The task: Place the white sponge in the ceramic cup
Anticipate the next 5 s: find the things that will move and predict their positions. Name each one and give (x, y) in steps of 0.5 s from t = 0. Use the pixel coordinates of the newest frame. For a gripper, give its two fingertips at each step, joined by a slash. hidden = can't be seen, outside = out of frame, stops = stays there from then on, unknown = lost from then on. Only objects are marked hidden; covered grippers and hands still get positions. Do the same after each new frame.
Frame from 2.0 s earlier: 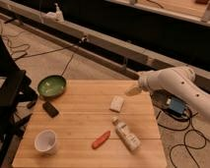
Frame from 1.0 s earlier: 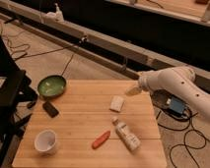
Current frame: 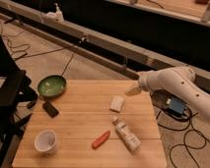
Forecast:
white sponge: (117, 104) (117, 104) (117, 104) (117, 104) (117, 104) (117, 104) (117, 104) (116, 103) (116, 101) (111, 98) (96, 101)
robot's right gripper: (127, 93)/(139, 75) (126, 95)/(138, 80) (123, 101)/(134, 88) (123, 101)/(134, 88) (123, 101)/(133, 88) (118, 105)/(127, 91) (115, 111)/(122, 97) (113, 111)/(120, 97) (115, 104)/(118, 98) (115, 96)/(115, 95) (93, 103)/(93, 102)

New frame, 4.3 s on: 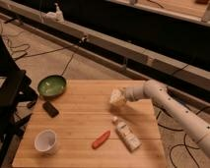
white sponge: (116, 97) (102, 100) (88, 103) (76, 105) (71, 113) (52, 115) (40, 115) (38, 120) (40, 125) (45, 131) (46, 136)
robot's right gripper: (117, 97)/(117, 96) (104, 99)/(104, 98) (80, 105)/(80, 104) (79, 105)/(79, 104) (72, 112)/(72, 110) (54, 113)/(53, 112) (43, 115)/(43, 113) (43, 120)/(42, 119) (46, 123)/(46, 121) (53, 128)/(52, 127) (53, 133)/(53, 132)

